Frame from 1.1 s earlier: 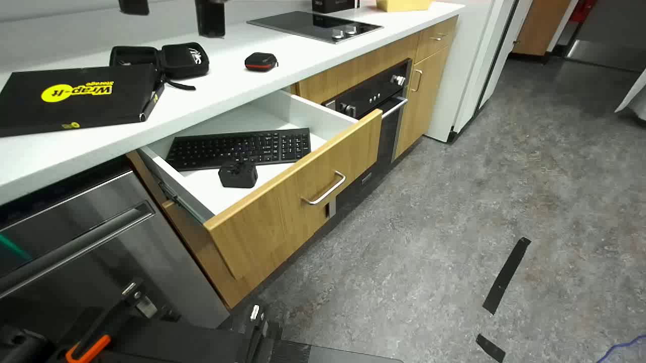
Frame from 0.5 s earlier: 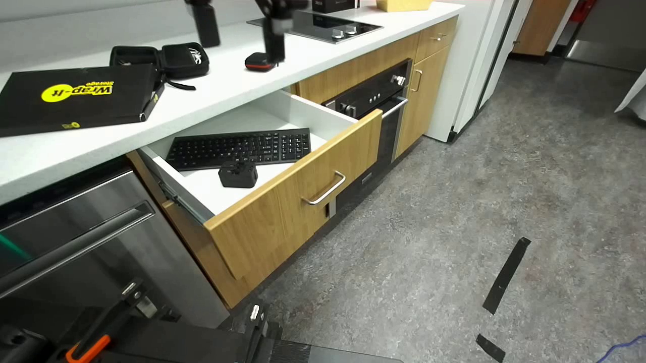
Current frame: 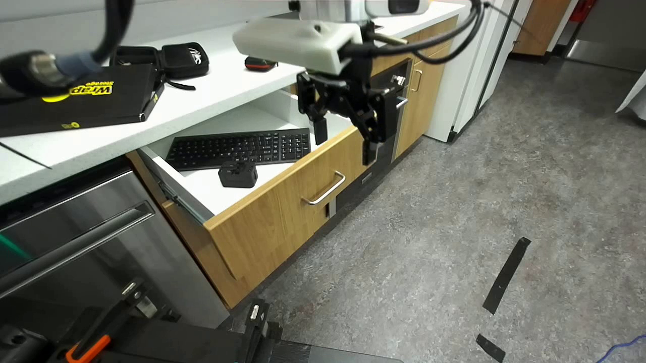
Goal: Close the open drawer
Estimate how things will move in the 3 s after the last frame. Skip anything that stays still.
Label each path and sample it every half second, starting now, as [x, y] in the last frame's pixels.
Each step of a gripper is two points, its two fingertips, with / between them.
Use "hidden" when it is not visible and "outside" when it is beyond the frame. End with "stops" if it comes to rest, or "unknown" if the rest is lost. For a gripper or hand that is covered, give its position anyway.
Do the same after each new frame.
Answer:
wooden drawer with metal handle: [268, 176] [268, 176] [268, 176] [267, 176] [239, 162] [219, 151] [212, 147]
black keyboard: [239, 148] [239, 148] [239, 148] [237, 147] [209, 134] [194, 126] hidden
small black box: [238, 174] [238, 174] [238, 174] [236, 173] [208, 155] [193, 143] hidden
black robot gripper: [321, 142]/[368, 163] [331, 155]/[377, 174] [368, 169]/[406, 189] [352, 178]/[378, 201] [311, 158]/[332, 180] [280, 146]/[300, 164] [266, 143]/[289, 159]

